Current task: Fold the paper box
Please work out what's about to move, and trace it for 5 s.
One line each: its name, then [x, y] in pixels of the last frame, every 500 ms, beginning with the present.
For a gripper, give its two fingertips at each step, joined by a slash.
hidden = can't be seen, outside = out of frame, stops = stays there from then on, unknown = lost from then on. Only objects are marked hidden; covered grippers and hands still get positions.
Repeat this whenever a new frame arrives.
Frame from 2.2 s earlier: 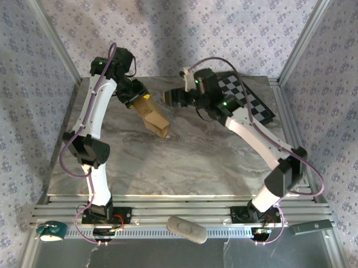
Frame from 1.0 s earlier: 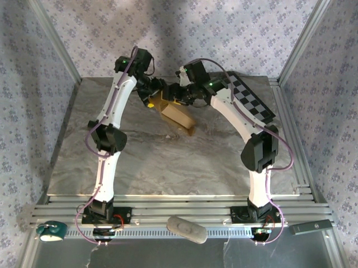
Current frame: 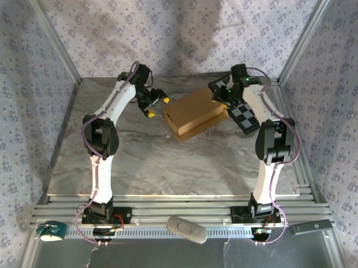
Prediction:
brown cardboard box: [195, 114] [195, 114] [193, 115] [190, 115] [189, 115] [190, 116] [190, 119] [189, 123] stops
robot's left gripper: [155, 114]/[166, 103] [162, 125]/[172, 116] [164, 124]/[171, 117] [160, 123]/[166, 116] [163, 118]/[166, 112] [163, 119]/[167, 114] [164, 122]/[167, 117] [157, 117]/[164, 110] [152, 139]/[156, 135] [151, 142]/[155, 139] [152, 135]/[158, 128]
robot's right gripper: [214, 101]/[221, 105] [219, 97]/[226, 101] [214, 101]/[220, 104] [210, 110]/[216, 113] [211, 110]/[216, 113] [212, 113]/[218, 115] [212, 116]/[218, 118] [214, 112]/[221, 115] [217, 123]/[223, 126] [217, 115]/[223, 118] [214, 112]/[220, 115]

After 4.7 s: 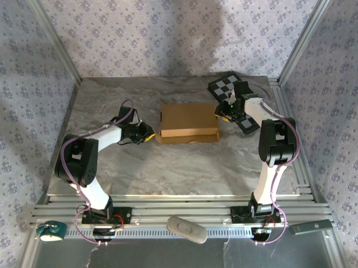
robot's left gripper: [152, 136]/[154, 134] [153, 134]/[159, 126] [161, 135]/[166, 126] [161, 134]/[167, 125] [161, 135]/[166, 128] [162, 134]/[166, 129] [161, 136]/[165, 131] stops
robot's right gripper: [216, 114]/[222, 118] [213, 113]/[219, 116] [212, 115]/[218, 118] [212, 115]/[218, 118] [212, 116]/[217, 119] [215, 120]/[217, 121] [216, 124]/[218, 124] [215, 125]/[216, 125] [221, 124]/[225, 125] [228, 145]/[228, 146] [223, 145]/[224, 146]

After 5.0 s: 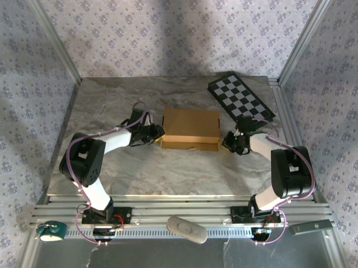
robot's left gripper: [161, 137]/[164, 134] [161, 136]/[165, 134] [162, 136]/[165, 134] [162, 136]/[165, 133] [162, 136]/[164, 134] [162, 136]/[164, 135] [163, 136]/[164, 135] [162, 137]/[163, 136] [158, 139]/[164, 136] [154, 140]/[161, 135] [153, 120]/[156, 116]
robot's right gripper: [223, 145]/[224, 146] [222, 140]/[223, 141] [221, 139]/[221, 139] [220, 141]/[220, 141] [220, 141]/[220, 141] [222, 133]/[222, 134] [218, 128]/[223, 133] [216, 133]/[219, 135] [215, 135]/[216, 135] stops

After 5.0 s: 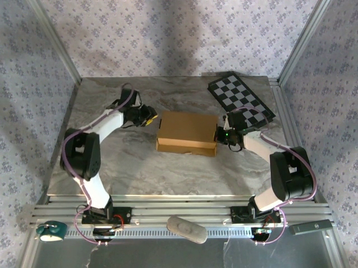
brown cardboard box: [187, 133] [187, 133] [187, 133] [187, 133] [186, 133] [186, 134] [184, 133] [182, 132] stops
robot's left gripper: [152, 120]/[156, 116] [158, 123]/[161, 121] [159, 124]/[161, 122] [159, 123]/[160, 123] [157, 124]/[159, 123] [156, 127]/[158, 126] [157, 127]/[157, 127] [152, 128]/[152, 128] [151, 126]/[151, 126] [150, 131]/[150, 131] [149, 130]/[149, 130]
robot's right gripper: [215, 138]/[216, 138] [215, 137]/[216, 138] [215, 137]/[215, 137] [215, 137]/[215, 137] [215, 137]/[215, 137] [214, 136]/[214, 136] [214, 136]/[214, 136] [213, 136]/[216, 137] [214, 135]/[217, 136] [202, 143]/[205, 144] [166, 159]/[172, 156]

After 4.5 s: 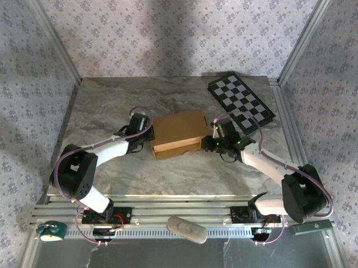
robot's left gripper: [150, 131]/[150, 131] [149, 130]/[149, 130] [150, 129]/[150, 129] [150, 128]/[150, 128] [150, 131]/[150, 131] [152, 136]/[152, 136] [152, 138]/[152, 138] [136, 100]/[144, 96] [154, 107]/[162, 105] [153, 120]/[161, 119] [154, 116]/[161, 114]
robot's right gripper: [202, 144]/[205, 144] [165, 159]/[172, 156] [150, 156]/[157, 153] [154, 150]/[155, 150] [157, 151]/[158, 151] [157, 152]/[161, 151] [168, 148]/[173, 147] [191, 141]/[195, 143] [212, 133]/[217, 139] [222, 132]/[226, 137] [221, 130]/[223, 134]

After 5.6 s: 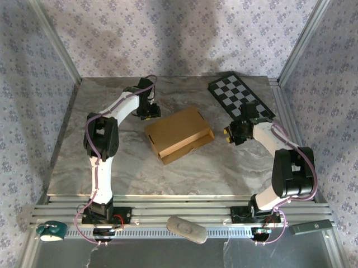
brown cardboard box: [179, 135] [181, 138] [183, 142] [184, 144] [184, 144] [184, 145] [184, 144] [185, 144] [188, 147] stops
robot's left gripper: [150, 118]/[158, 117] [148, 137]/[154, 134] [153, 137]/[159, 133] [167, 129]/[174, 127] [166, 132]/[172, 131] [164, 132]/[170, 130] [164, 122]/[174, 121] [177, 129]/[186, 131] [180, 133]/[188, 136] [180, 132]/[188, 136] [184, 134]/[193, 137]
robot's right gripper: [226, 133]/[227, 138] [223, 130]/[224, 136] [219, 131]/[219, 137] [219, 131]/[218, 137] [218, 135]/[218, 138] [216, 135]/[216, 136] [217, 134]/[217, 134] [217, 132]/[217, 132] [218, 132]/[218, 132] [219, 128]/[219, 128] [220, 129]/[220, 129]

